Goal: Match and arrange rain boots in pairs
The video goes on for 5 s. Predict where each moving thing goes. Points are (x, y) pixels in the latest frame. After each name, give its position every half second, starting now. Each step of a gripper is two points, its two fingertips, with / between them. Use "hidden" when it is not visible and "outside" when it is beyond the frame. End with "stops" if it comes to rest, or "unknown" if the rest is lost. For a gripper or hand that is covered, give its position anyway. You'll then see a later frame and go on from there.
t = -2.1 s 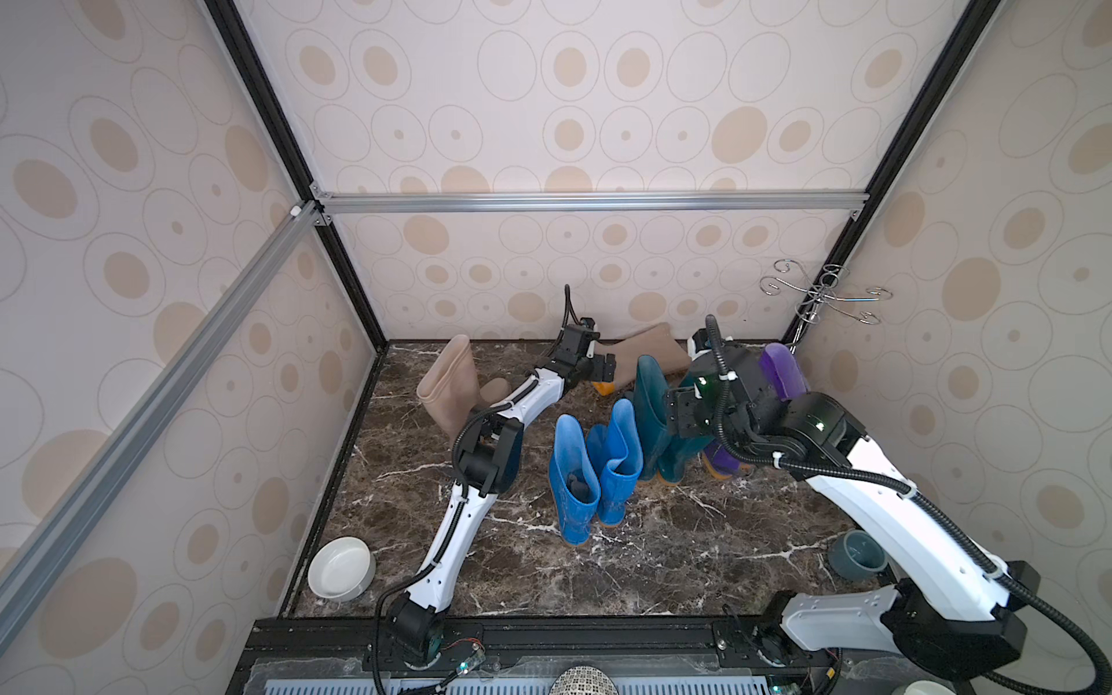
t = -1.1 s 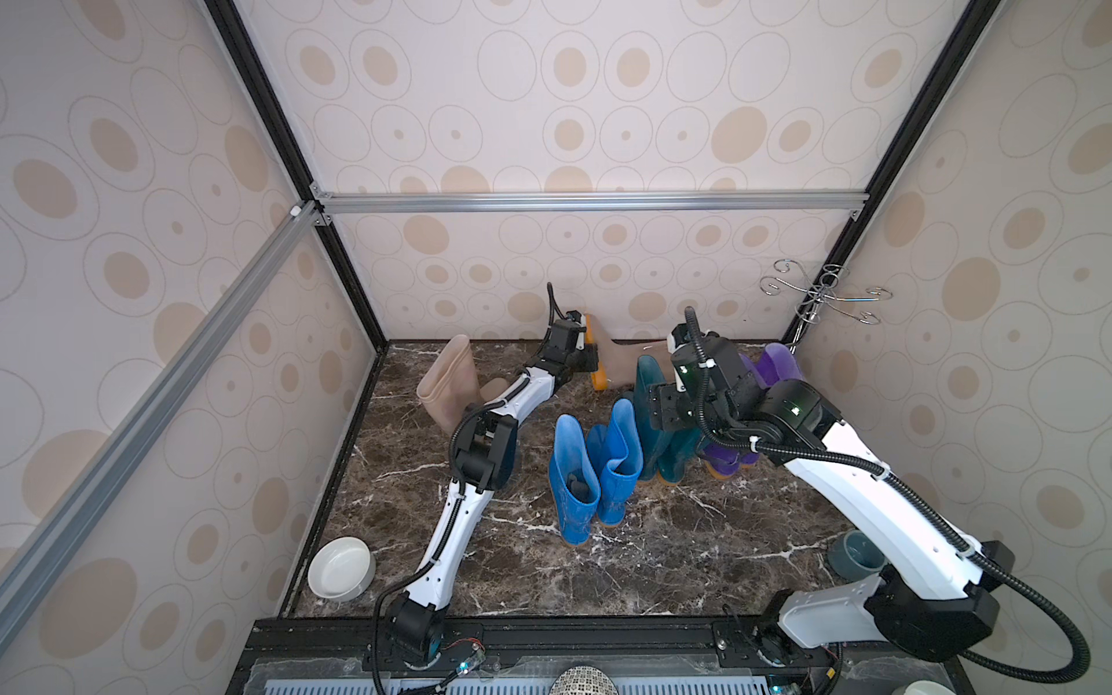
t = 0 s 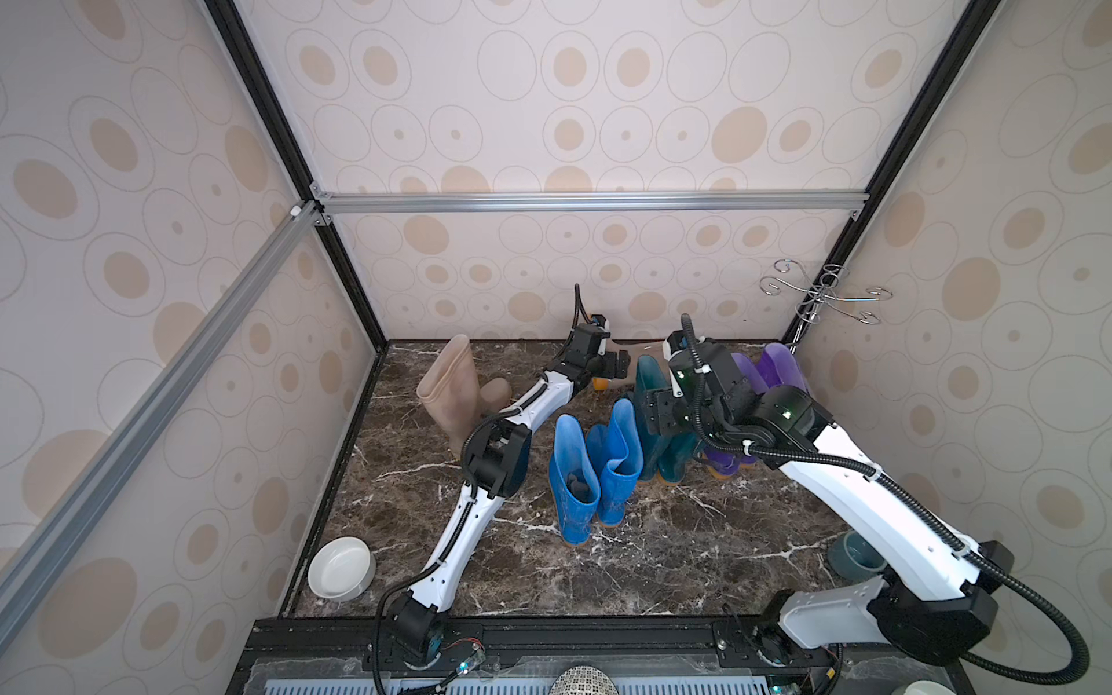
beige rain boot: (636, 363) (636, 365) (615, 366) (595, 366) (589, 371) (587, 377) (586, 382) (586, 382) (586, 381) (587, 377) (581, 373)
left gripper: (629, 354)/(625, 375) (625, 354)/(625, 375) (597, 355)/(595, 375) (569, 356)/(564, 375) (573, 350)/(568, 370) (585, 342)/(580, 363) (598, 334)/(592, 356) (592, 337)/(589, 359) (585, 336)/(582, 358) (579, 337)/(578, 358) (564, 335)/(565, 356)
right gripper: (643, 394)/(650, 433) (636, 398)/(643, 436) (636, 397)/(642, 435) (636, 396)/(641, 435) (628, 389)/(633, 425) (617, 381)/(622, 414) (606, 372)/(612, 403) (604, 373)/(610, 406) (597, 371)/(602, 404) (591, 372)/(596, 405) (588, 373)/(593, 407)

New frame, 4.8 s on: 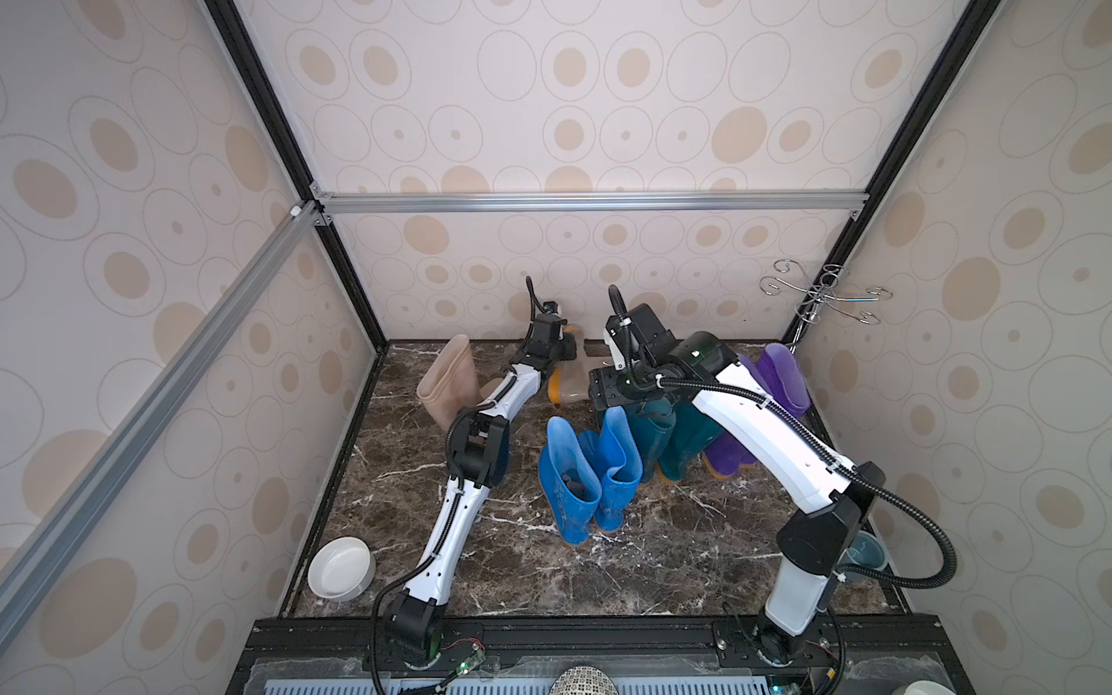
beige rain boot: (589, 374) (565, 372) (565, 346) (571, 315) (572, 311) (572, 313) (572, 315) (569, 320) (575, 343) (577, 365) (567, 365)
left gripper: (575, 337)/(575, 358) (542, 332)/(544, 351) (546, 308)/(542, 327) (543, 273)/(535, 295) (544, 263)/(533, 287) (546, 262)/(533, 286) (547, 267)/(533, 290) (547, 265)/(533, 290) (537, 257)/(531, 282) (518, 265)/(517, 293) (492, 304)/(489, 334)
right gripper: (589, 374)/(594, 407) (586, 372)/(591, 407) (586, 363)/(591, 396) (614, 323)/(618, 350) (611, 314)/(618, 338) (603, 314)/(614, 336) (605, 318)/(616, 340) (603, 325)/(614, 347) (583, 330)/(593, 345) (565, 340)/(577, 352) (557, 344)/(569, 356)

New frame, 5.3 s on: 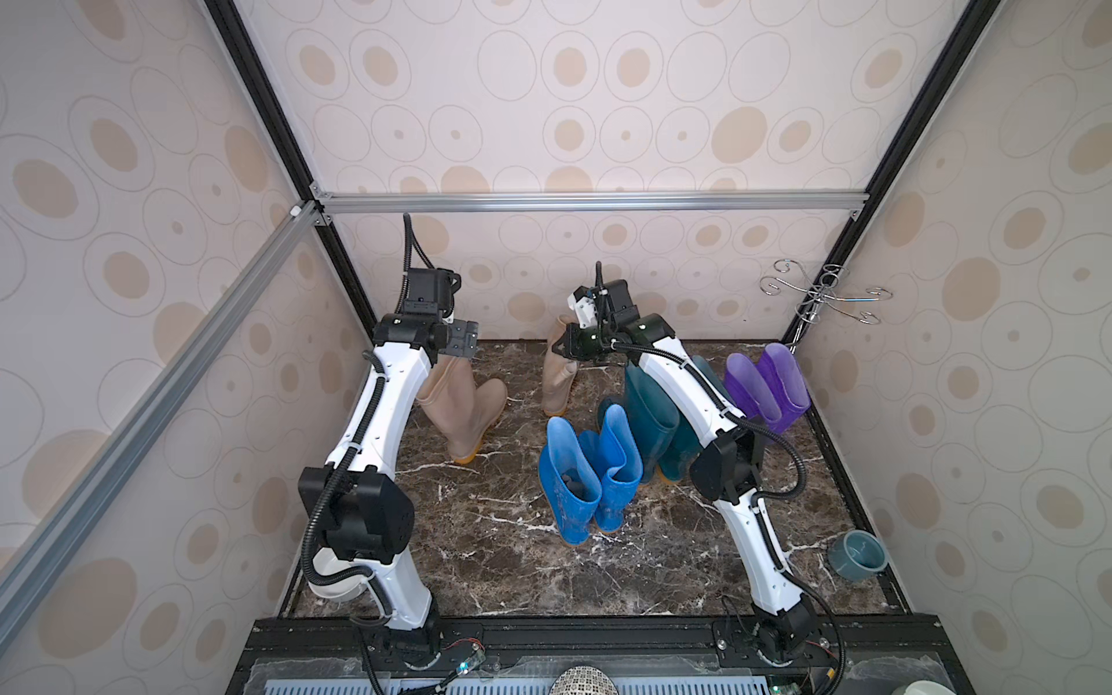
beige rain boot: (460, 401) (468, 399) (488, 381) (516, 358) (523, 353) stops
left gripper: (478, 325)/(474, 356) (477, 345)/(473, 370) (500, 326)/(500, 352) (537, 308)/(539, 333) (553, 303)/(556, 326) (553, 281)/(555, 310) (539, 296)/(537, 325) (533, 305)/(531, 333) (541, 302)/(540, 330) (511, 352)/(512, 379) (461, 440)/(467, 466)
right gripper: (553, 346)/(565, 358) (550, 336)/(564, 349) (561, 324)/(573, 339) (576, 328)/(585, 344) (588, 335)/(599, 353) (619, 337)/(631, 360) (645, 354)/(652, 381) (659, 366)/(663, 396) (672, 376)/(676, 407) (689, 429)/(693, 458) (698, 491)/(703, 517)

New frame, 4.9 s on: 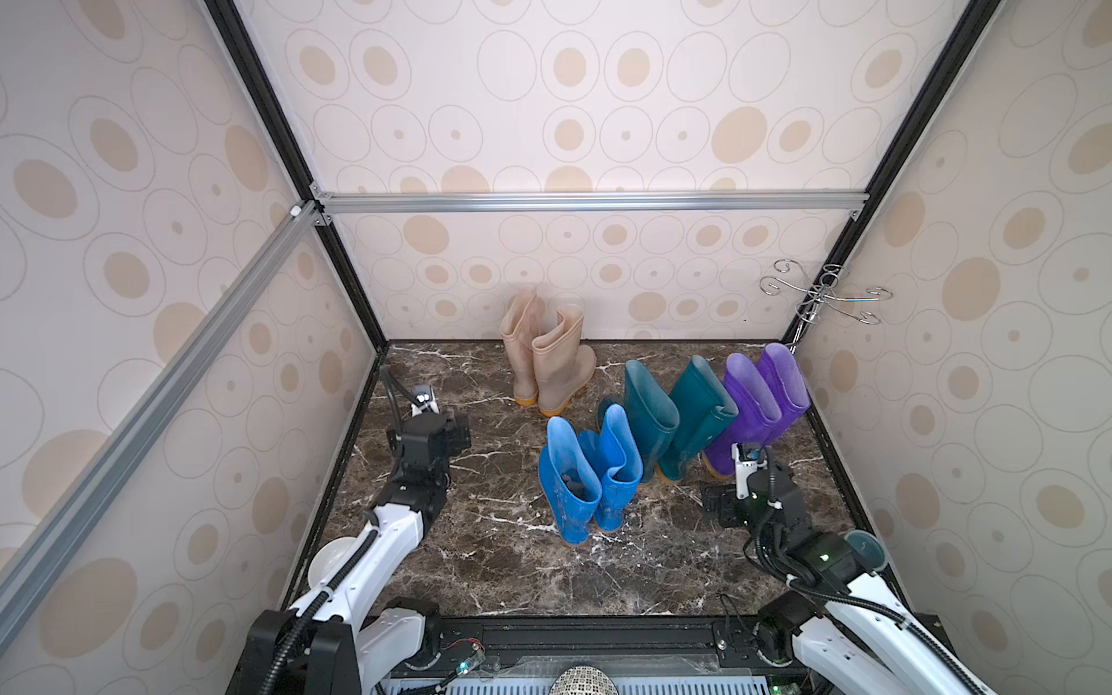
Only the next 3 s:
purple rain boot: (742, 415) (743, 413) (739, 400) (737, 391) stops
left gripper: (464, 420)/(469, 447) (461, 453)/(468, 479) (465, 448)/(471, 472) stops
right gripper: (702, 493)/(707, 520) (696, 484)/(703, 507) (702, 469)/(708, 490) (704, 456)/(710, 476) stops

